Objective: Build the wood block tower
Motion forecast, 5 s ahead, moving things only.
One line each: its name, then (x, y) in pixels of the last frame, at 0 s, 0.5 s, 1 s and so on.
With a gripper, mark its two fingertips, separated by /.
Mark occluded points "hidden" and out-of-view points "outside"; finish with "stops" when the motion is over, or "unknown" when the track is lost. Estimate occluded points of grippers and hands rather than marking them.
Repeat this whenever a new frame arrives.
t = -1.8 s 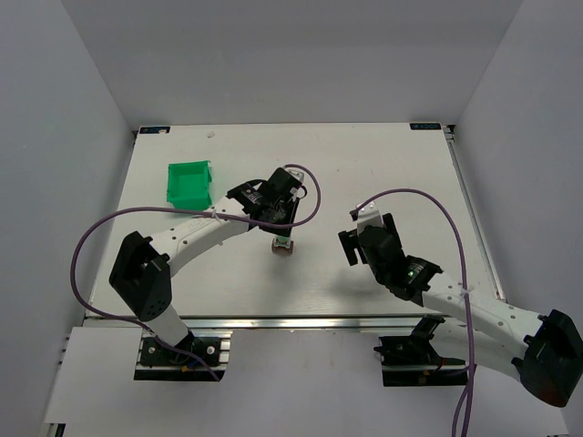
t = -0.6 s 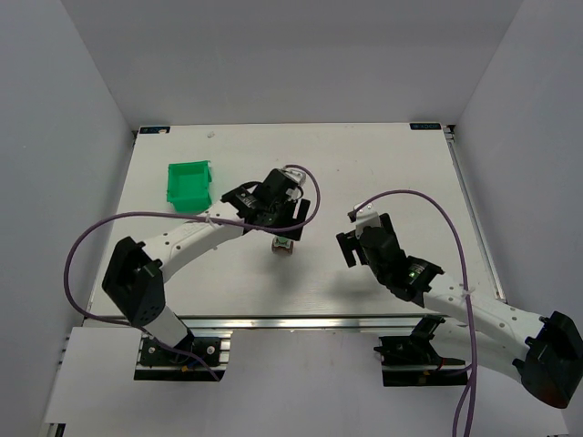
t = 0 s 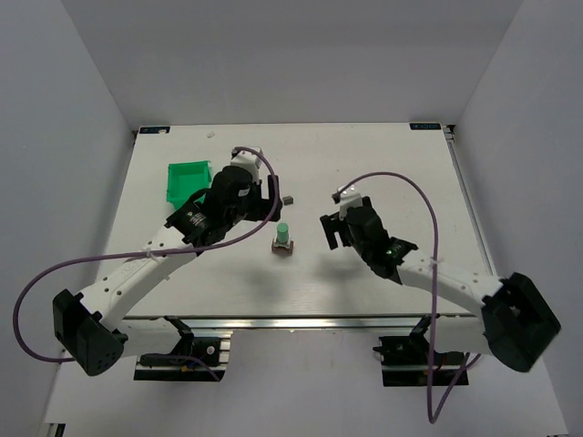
olive triangular wood block: (288, 200) (288, 200) (288, 200) (288, 200) (303, 195) (305, 203) (297, 223) (293, 231) (290, 231) (287, 230) (286, 221)
robot's left gripper: (249, 199)/(280, 202) (217, 199)/(247, 195) (221, 198)/(250, 195) (224, 198)/(253, 195) (234, 199)/(262, 199) (268, 208)/(288, 213) (280, 223)/(290, 243) (281, 224)/(290, 245) (288, 231)/(290, 246) (288, 233)/(290, 242) (287, 225)/(290, 232)
robot's right gripper: (330, 228)/(356, 216) (295, 203)/(317, 193) (281, 203)/(299, 194) (284, 200)/(291, 196) (301, 195)/(308, 190) (302, 226)/(304, 216) (295, 220)/(295, 212) (297, 237)/(296, 229) (289, 234)/(287, 226) (288, 233)/(286, 225) (291, 231)/(292, 206)

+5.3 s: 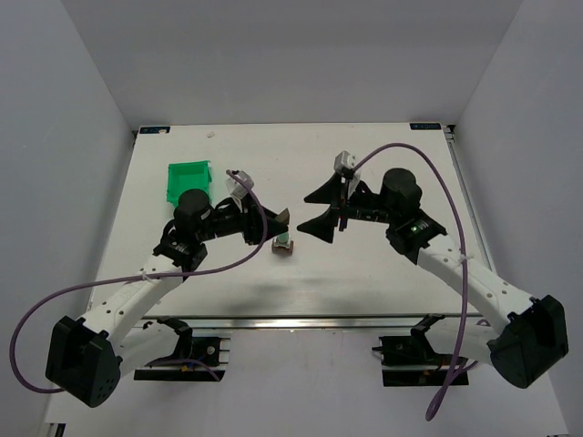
olive triangular wood block: (282, 217) (280, 209) (280, 208) (279, 209) (278, 209) (284, 190) hidden hidden hidden hidden hidden
robot's left gripper: (284, 219)/(288, 227) (283, 211)/(286, 219) (283, 208)/(286, 217) (283, 209)/(287, 218) (282, 210)/(285, 219) (270, 208)/(283, 230) (241, 210)/(264, 217) (221, 214)/(248, 212) stops
robot's right gripper: (296, 225)/(303, 199) (293, 221)/(296, 198) (289, 226)/(288, 204) (283, 219)/(282, 204) (280, 212)/(280, 205) (282, 197)/(285, 188) (310, 185)/(316, 176) (335, 226)/(340, 218) (332, 239)/(338, 233) (328, 235)/(333, 229) (328, 234)/(334, 228)

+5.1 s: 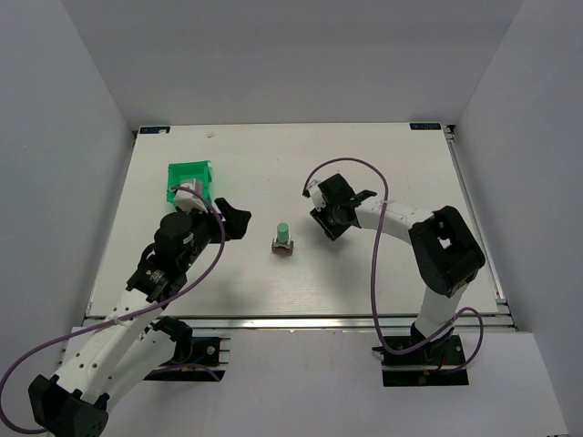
robot's left gripper: (222, 214)/(249, 212) (217, 215)/(244, 211) (207, 219)/(234, 212) (207, 218)/(234, 212) (207, 218)/(234, 212) (207, 216)/(235, 210) (209, 218)/(236, 212) (210, 218)/(237, 213) (211, 218)/(238, 213) (210, 218)/(237, 213) (197, 219)/(224, 204)
robot's right gripper: (329, 234)/(335, 228) (309, 204)/(314, 196) (278, 227)/(279, 217) (279, 228)/(281, 218) (280, 229)/(281, 220) (280, 230)/(282, 220) (280, 230)/(282, 220) (280, 230)/(281, 221) (279, 232)/(282, 218) (276, 236)/(281, 208) (320, 217)/(345, 199)

